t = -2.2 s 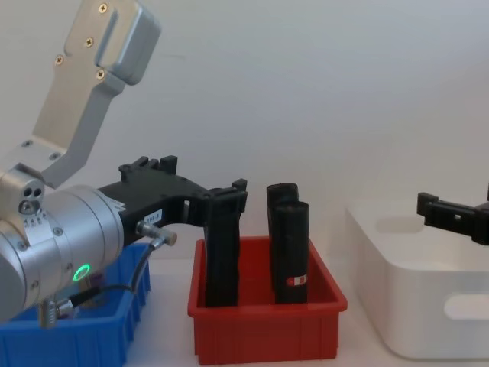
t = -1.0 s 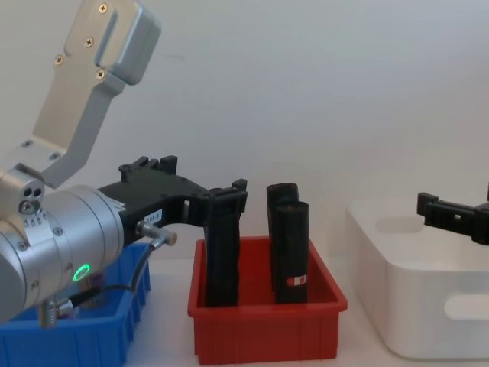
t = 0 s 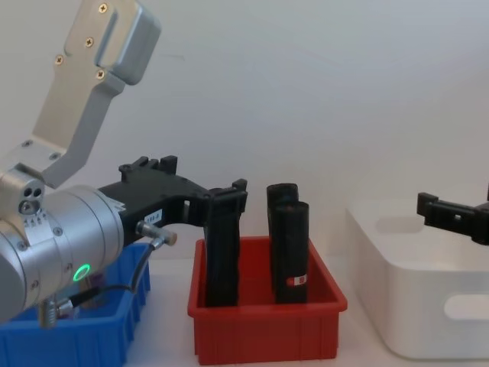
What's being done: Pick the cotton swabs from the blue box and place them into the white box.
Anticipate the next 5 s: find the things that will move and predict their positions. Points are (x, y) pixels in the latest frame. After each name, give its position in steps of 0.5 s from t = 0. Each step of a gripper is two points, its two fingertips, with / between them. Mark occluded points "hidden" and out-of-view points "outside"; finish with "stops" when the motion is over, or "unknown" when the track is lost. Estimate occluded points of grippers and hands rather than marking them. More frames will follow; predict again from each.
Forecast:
clear swab jar with light blue lid: (58, 307) (58, 307) (58, 307) (58, 307) (58, 307) (59, 307) (59, 307) (59, 293) (77, 248) (115, 205) (170, 184)
left gripper: (241, 193)/(171, 167) (220, 199)/(150, 176) (171, 216)/(105, 202) (131, 238)/(68, 229) (112, 256)/(54, 247) (98, 272)/(46, 264) (84, 287)/(38, 281) (81, 274)/(37, 269) (100, 224)/(58, 218) (139, 181)/(101, 174) (193, 157)/(161, 150)

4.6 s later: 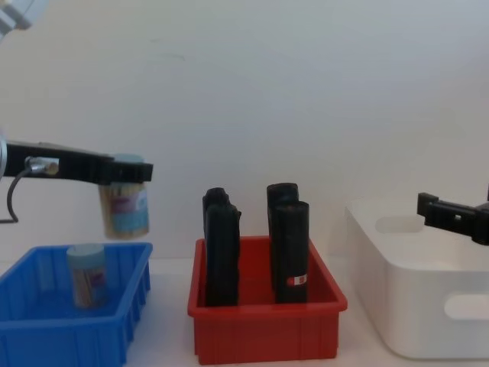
clear swab jar with light blue lid: (124, 196) (182, 181) (235, 178) (288, 177) (307, 177) (312, 177) (304, 178) stops
left gripper: (147, 173)/(111, 166) (205, 154)/(174, 146) (260, 148)/(233, 140) (315, 145)/(291, 137) (334, 143)/(311, 136) (340, 143)/(316, 135) stops
right gripper: (423, 205)/(487, 191) (423, 205)/(487, 191) (411, 205)/(478, 190) (396, 204)/(464, 188) (355, 206)/(418, 183) (308, 206)/(364, 174) (280, 207)/(334, 172) (287, 220)/(341, 184) (303, 222)/(358, 191) (321, 203)/(377, 183) (323, 195)/(379, 183)

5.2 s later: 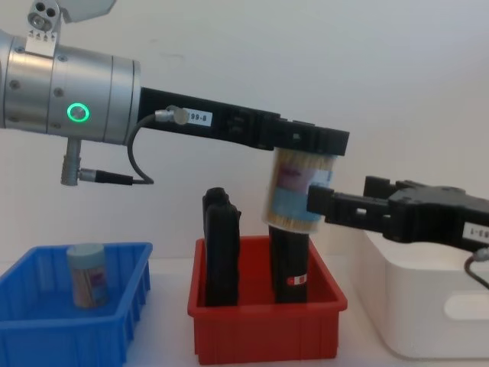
clear swab jar with light blue lid: (302, 179) (302, 179) (302, 179) (302, 179) (299, 180) (301, 181) (338, 177) (401, 172) (446, 177) (448, 195) (436, 230)
left gripper: (342, 143)/(319, 136) (342, 143)/(319, 136) (342, 143)/(319, 136) (342, 143)/(319, 136) (343, 143)/(315, 135) (347, 144)/(302, 132) stops
right gripper: (315, 200)/(371, 188) (303, 215)/(359, 201) (291, 205)/(349, 192) (271, 201)/(324, 191) (259, 201)/(296, 193) (261, 202)/(296, 193) (301, 200)/(336, 192) (363, 192)/(403, 188) (411, 194)/(449, 191) (416, 213)/(452, 210) (412, 208)/(457, 206)

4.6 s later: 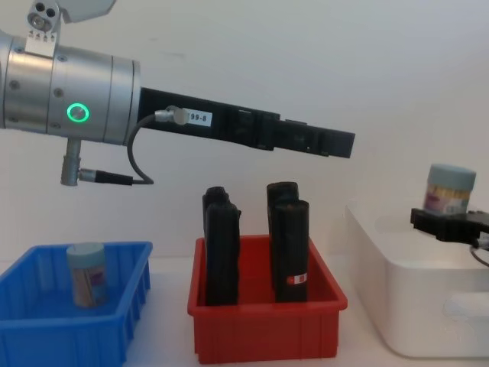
clear swab jar with light blue lid: (447, 200) (433, 238) (422, 268) stops
left gripper: (348, 144)/(301, 132) (348, 144)/(301, 132) (347, 146)/(300, 133) (343, 152)/(295, 138) (339, 159)/(290, 142) (324, 174)/(270, 152) (303, 186)/(244, 160) (280, 192)/(216, 164) (255, 193)/(187, 166) (243, 193)/(173, 167) (241, 193)/(171, 167)
right gripper: (415, 217)/(451, 214) (411, 205)/(458, 203) (411, 192)/(467, 192) (423, 171)/(477, 176) (435, 150)/(487, 160) (432, 167)/(487, 171) (426, 192)/(487, 185) (423, 203)/(487, 191) (423, 204)/(487, 191) (423, 204)/(487, 191) (415, 207)/(482, 193)

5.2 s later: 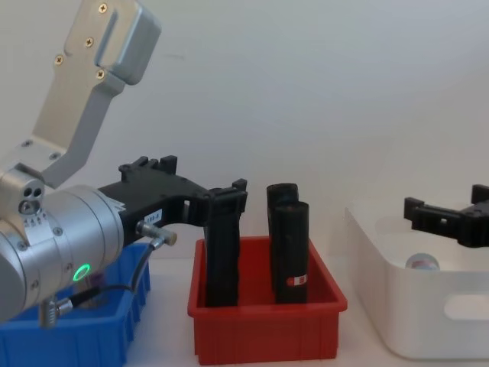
clear swab jar with light blue lid: (423, 269) (423, 269) hidden hidden hidden hidden (423, 269) (423, 269) (423, 269) (423, 269) (404, 263)
black roll with red label: (291, 255) (291, 255) (291, 255) (291, 255) (289, 255) (287, 248) (298, 211) (339, 174) (393, 157) (439, 202) (445, 267)
right gripper: (410, 209)/(477, 195) (370, 221)/(429, 204) (326, 228)/(379, 210) (289, 234)/(333, 215) (276, 236)/(304, 221) (268, 225)/(290, 212) (279, 184)/(301, 173) (319, 145)/(344, 136) (373, 128)/(400, 120) (414, 147)/(450, 141) (417, 151)/(472, 142)

